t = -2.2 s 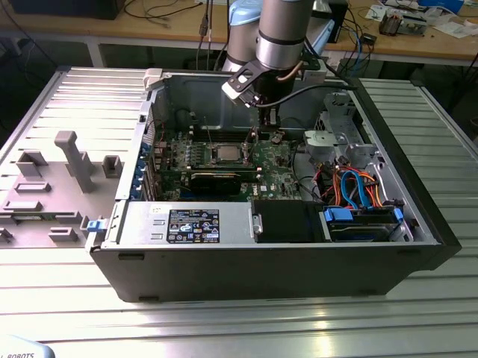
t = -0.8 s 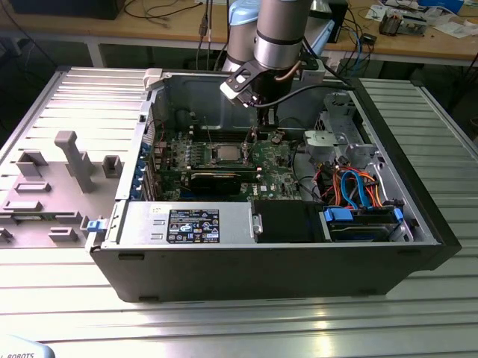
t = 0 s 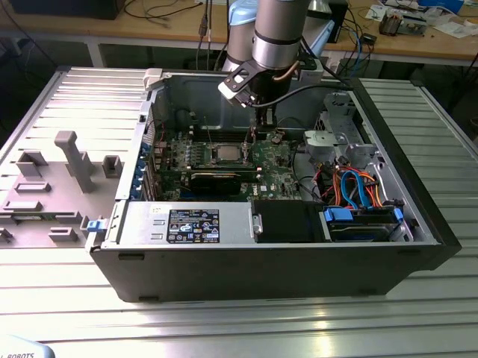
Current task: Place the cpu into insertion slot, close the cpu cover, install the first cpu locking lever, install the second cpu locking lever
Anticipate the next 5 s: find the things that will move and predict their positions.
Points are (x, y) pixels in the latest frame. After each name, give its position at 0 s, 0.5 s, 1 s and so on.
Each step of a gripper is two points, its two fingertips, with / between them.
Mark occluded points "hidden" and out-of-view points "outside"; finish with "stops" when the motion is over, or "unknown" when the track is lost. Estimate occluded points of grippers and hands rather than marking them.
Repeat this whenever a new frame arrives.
gripper: (260, 138)/(260, 138) (259, 138)/(259, 138) (258, 138)/(258, 138) (256, 138)/(256, 138) (255, 138)/(255, 138) (253, 138)/(253, 138) (252, 138)/(252, 138) stops

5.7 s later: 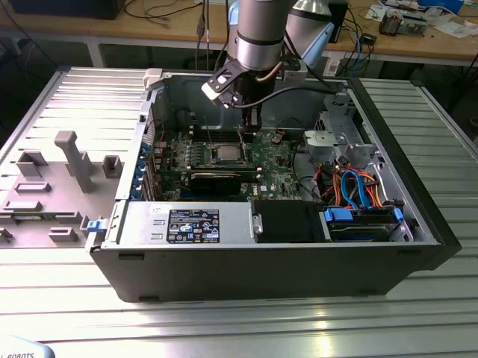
metal CPU socket cover: (243, 144) (242, 144) (241, 145) (239, 145) (238, 146) (236, 147) (235, 148) stops
gripper: (247, 139)/(247, 139) (245, 139)/(245, 139) (244, 140)/(244, 140) (241, 140)/(241, 140) (239, 141)/(239, 141) (237, 142)/(237, 141) (235, 142)/(235, 142) (233, 143)/(233, 143) (231, 144)/(231, 144) stops

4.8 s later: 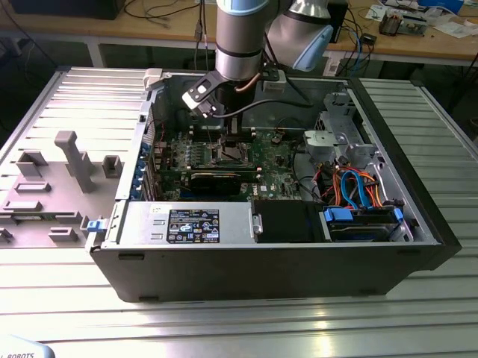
gripper: (230, 146)/(230, 146) (232, 146)/(232, 146) (236, 146)/(236, 146) (234, 146)/(234, 146) (229, 147)/(229, 147) (223, 147)/(223, 147) (221, 149)/(221, 149) stops

